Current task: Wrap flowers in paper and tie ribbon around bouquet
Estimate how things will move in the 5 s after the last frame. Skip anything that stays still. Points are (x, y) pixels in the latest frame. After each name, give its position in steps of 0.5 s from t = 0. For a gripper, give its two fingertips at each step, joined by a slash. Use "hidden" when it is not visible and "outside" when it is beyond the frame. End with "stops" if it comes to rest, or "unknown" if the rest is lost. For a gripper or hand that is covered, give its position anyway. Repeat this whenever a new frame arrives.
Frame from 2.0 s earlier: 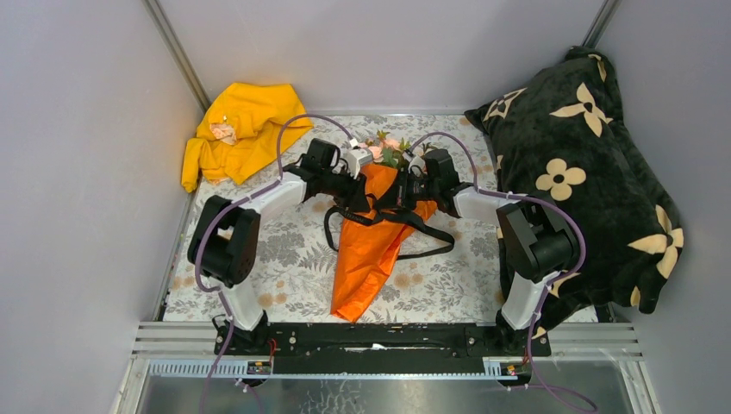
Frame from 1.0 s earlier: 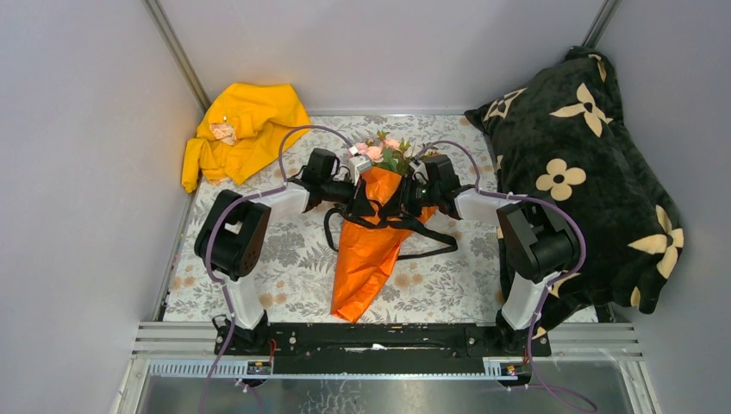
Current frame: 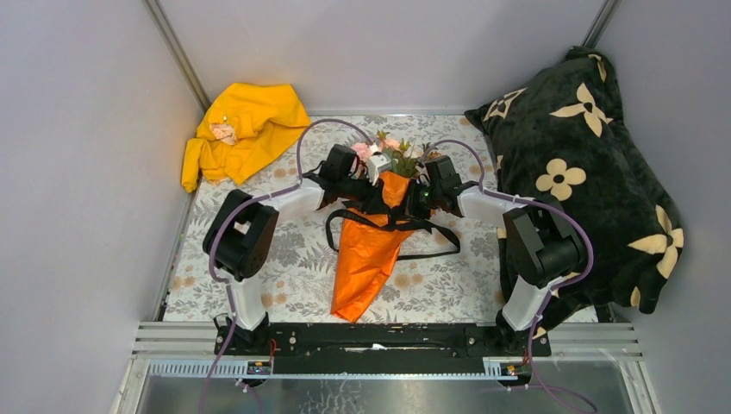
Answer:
robot's left gripper: (386, 207)/(388, 210) (393, 205)/(397, 209) (394, 216)/(394, 216) (385, 205)/(385, 205) (361, 200)/(361, 200) (362, 190)/(371, 197) (383, 202)/(385, 204) (368, 201)/(368, 201) (343, 206)/(343, 206) (380, 189)/(387, 196) (382, 197)/(382, 197)

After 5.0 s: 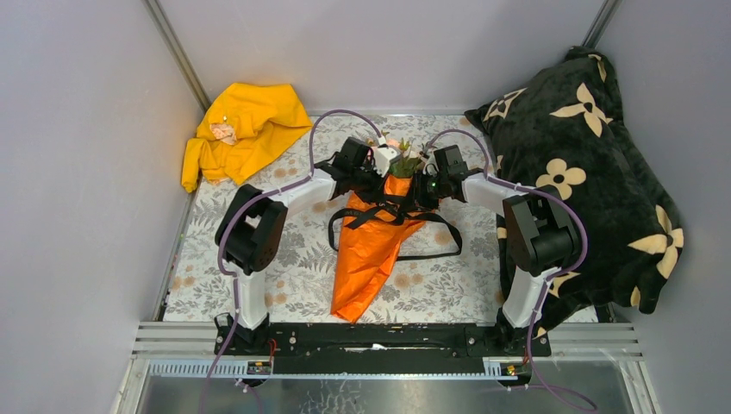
robot's left gripper: (382, 197)/(382, 197) (380, 200)/(380, 200) (379, 203)/(379, 203) (379, 204)/(379, 204) (378, 204)/(378, 204) (377, 204)/(377, 204) (374, 205)/(374, 205) (374, 206)/(374, 206) (374, 206)/(374, 206) (360, 207)/(360, 207) (332, 208)/(332, 208)
robot's right gripper: (400, 209)/(403, 210) (396, 207)/(400, 207) (386, 207)/(392, 206) (381, 214)/(389, 212) (383, 217)/(389, 216) (385, 225)/(389, 223) (388, 218)/(388, 218) (379, 216)/(387, 214) (382, 219)/(382, 219) (404, 198)/(404, 198) (414, 202)/(414, 202)

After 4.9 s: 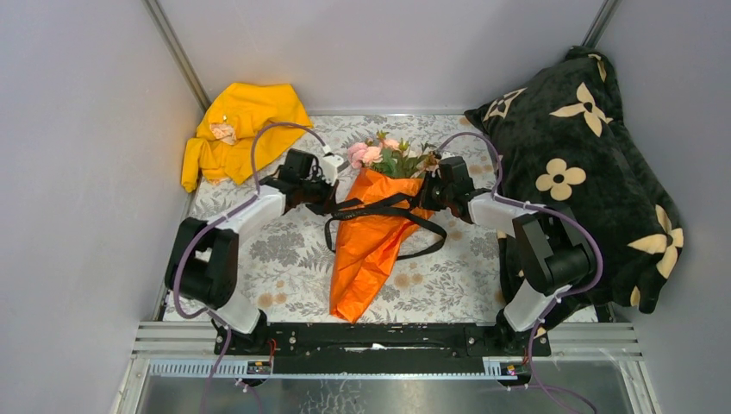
black ribbon: (385, 217) (367, 215) (366, 214) (370, 215) stops
robot's left gripper: (337, 208)/(337, 208) (294, 210)/(294, 210) (330, 189)/(341, 209) (367, 212)/(370, 229) (371, 206)/(372, 214) (375, 209)/(375, 209) (393, 213)/(393, 213) (391, 200)/(391, 200) (382, 202)/(382, 202) (380, 205)/(380, 205) (379, 211)/(379, 211)
robot's right gripper: (414, 201)/(414, 201) (412, 204)/(412, 204) (410, 203)/(410, 203) (410, 205)/(410, 205) (408, 206)/(408, 206) (406, 208)/(406, 208) (395, 208)/(395, 208) (391, 230)/(392, 230) (401, 227)/(407, 227) (406, 207)/(411, 207) (377, 215)/(385, 213)

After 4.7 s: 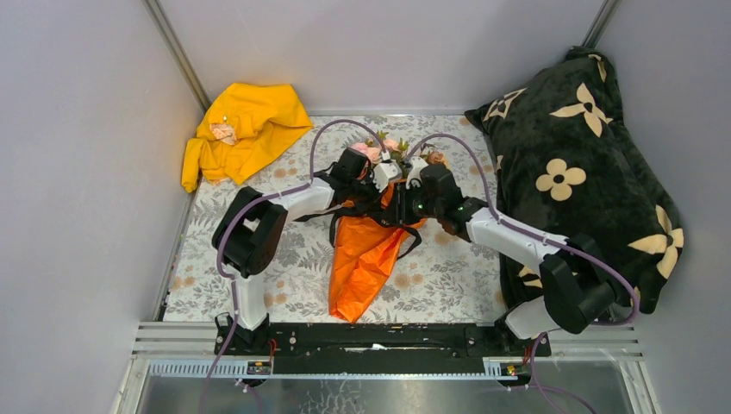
black ribbon: (370, 218) (370, 220) (370, 222) (371, 222) (372, 223) (372, 222) (373, 221) (373, 220) (371, 220) (385, 227) (382, 236)
robot's left gripper: (380, 207)/(380, 207) (379, 211)/(379, 211) (380, 213)/(380, 213) (375, 208)/(380, 216) (354, 230)/(354, 232) (341, 227)/(347, 240) (312, 207)/(316, 230) (318, 217)/(318, 217) (291, 198)/(291, 198) (272, 211)/(272, 211) (254, 219)/(254, 219)
robot's right gripper: (382, 215)/(388, 214) (380, 222)/(386, 221) (382, 225)/(391, 224) (389, 228)/(389, 228) (388, 226)/(388, 226) (388, 231)/(388, 231) (385, 228)/(385, 228) (390, 232)/(390, 232) (414, 223)/(414, 223) (468, 224)/(468, 224) (500, 221)/(500, 221)

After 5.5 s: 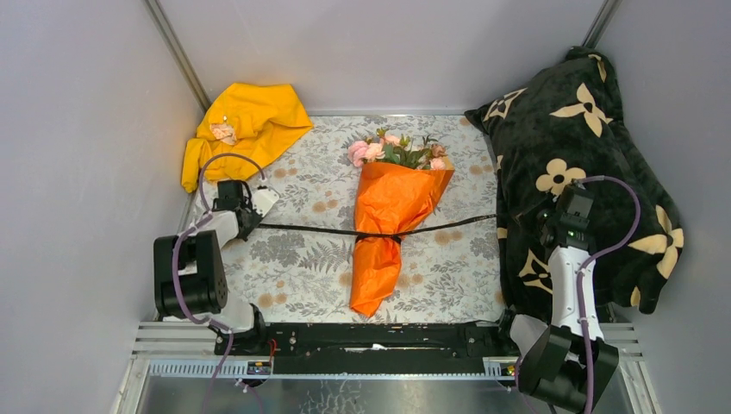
black ribbon: (380, 236) (365, 235) (357, 232) (355, 232) (354, 232) (354, 232) (354, 232) (356, 233) (360, 233) (363, 232) (367, 229)
robot's left gripper: (245, 228)/(245, 228) (330, 195)/(336, 222) (399, 191)/(408, 215) (412, 203)/(412, 203) (412, 203)/(412, 203) (412, 204)/(412, 204) (412, 204)/(412, 204) (365, 198)/(372, 225) (294, 202)/(308, 223) (296, 216)/(296, 216) (340, 210)/(340, 210)
robot's right gripper: (512, 213)/(512, 213) (441, 168)/(441, 168) (420, 161)/(420, 161) (412, 170)/(430, 171) (411, 175)/(420, 186) (407, 171)/(414, 186) (402, 182)/(402, 182) (418, 167)/(418, 167) (418, 168)/(418, 168) (421, 150)/(421, 150) (383, 149)/(383, 149)

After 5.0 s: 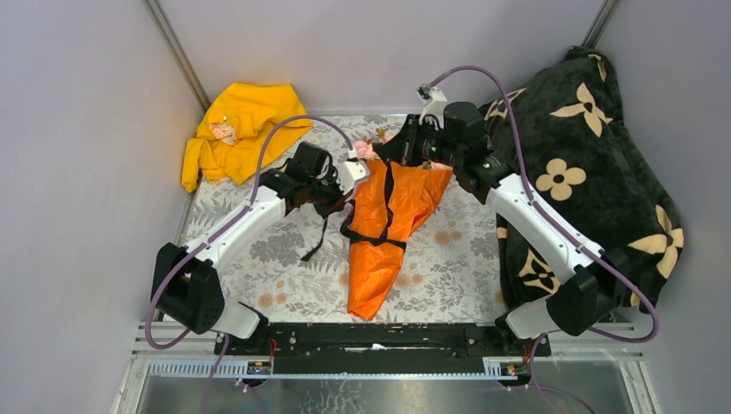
black ribbon: (368, 229) (369, 228) (376, 225) (384, 222) (387, 227) (391, 232) (394, 238) (395, 234) (396, 240) (394, 249) (393, 249)
robot's left gripper: (342, 209)/(342, 209) (334, 207)/(334, 207) (247, 243)/(247, 243) (242, 239)/(242, 239) (328, 190)/(328, 190) (341, 216)/(341, 216) (346, 201)/(346, 201) (349, 196)/(349, 196) (321, 246)/(325, 254) (334, 233)/(345, 263) (361, 227)/(364, 248)
robot's right gripper: (380, 149)/(380, 149) (377, 140)/(377, 140) (565, 180)/(565, 180) (561, 185)/(561, 185) (441, 205)/(441, 205) (435, 240)/(464, 244) (368, 243)/(384, 226) (350, 227)/(361, 214) (362, 214)/(362, 214) (368, 220)/(368, 220) (369, 226)/(369, 226)

